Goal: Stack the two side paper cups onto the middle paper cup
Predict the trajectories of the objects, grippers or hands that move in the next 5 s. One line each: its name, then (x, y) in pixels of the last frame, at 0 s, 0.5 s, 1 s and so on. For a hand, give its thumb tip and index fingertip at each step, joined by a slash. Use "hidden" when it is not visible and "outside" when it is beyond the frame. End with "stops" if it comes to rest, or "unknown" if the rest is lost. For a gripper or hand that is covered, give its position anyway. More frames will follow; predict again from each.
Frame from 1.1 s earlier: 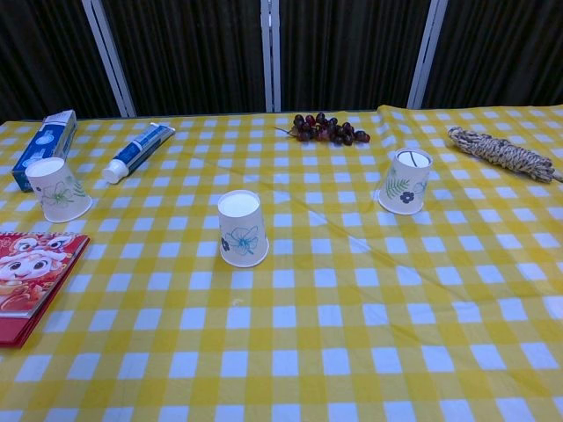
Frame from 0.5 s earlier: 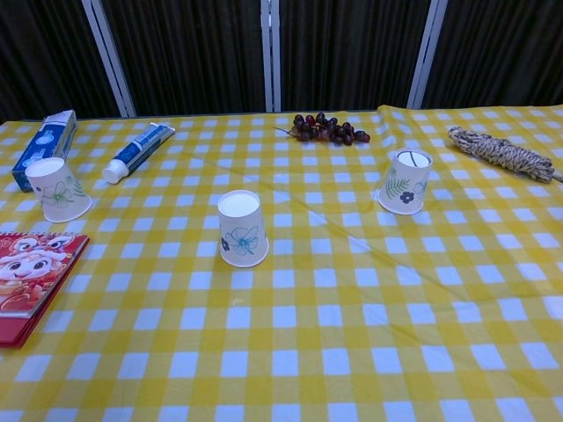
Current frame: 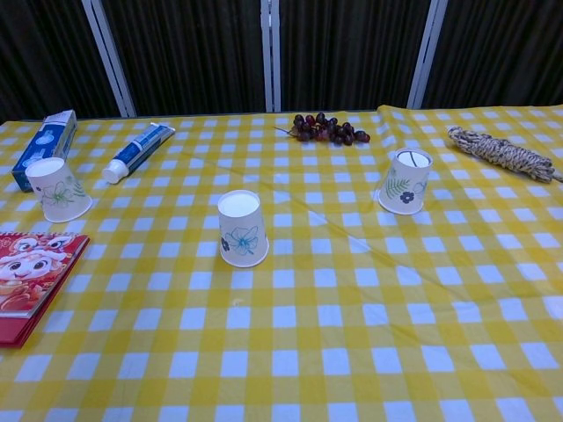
white paper cup with green flower: (59, 191) (59, 191) (58, 190) (82, 155) (165, 138) (218, 177) (233, 180) (242, 215) (242, 221) stops
left robot hand: outside (26, 195)/(61, 145) (37, 189)/(59, 157) (60, 154)/(77, 119) (140, 137)/(165, 94) (192, 173)/(222, 137) (208, 178)/(237, 142) (191, 193)/(241, 116) (125, 186)/(172, 92) outside outside

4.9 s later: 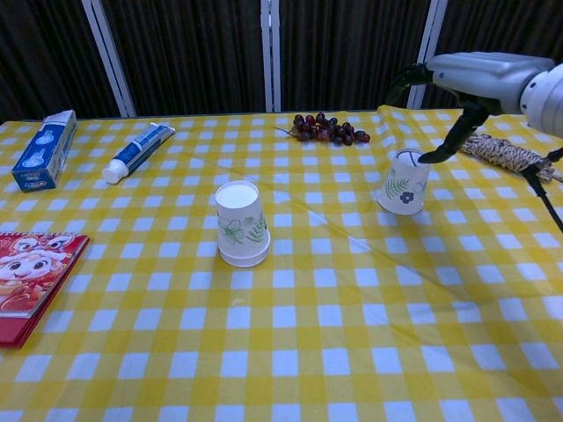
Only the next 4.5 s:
white paper cup with black line on base: (406, 182) (406, 182) (404, 181) (396, 175) (339, 134) (273, 126) (262, 159) (244, 167) (241, 200) (242, 217)
right robot hand: (419, 160)/(388, 103) (413, 176)/(388, 131) (417, 179)/(397, 147) (406, 167)/(392, 143) (355, 125)/(338, 90) (292, 113)/(269, 76) (277, 150)/(256, 114) (258, 159)/(236, 124) (279, 159)/(248, 101) (397, 162)/(367, 79)

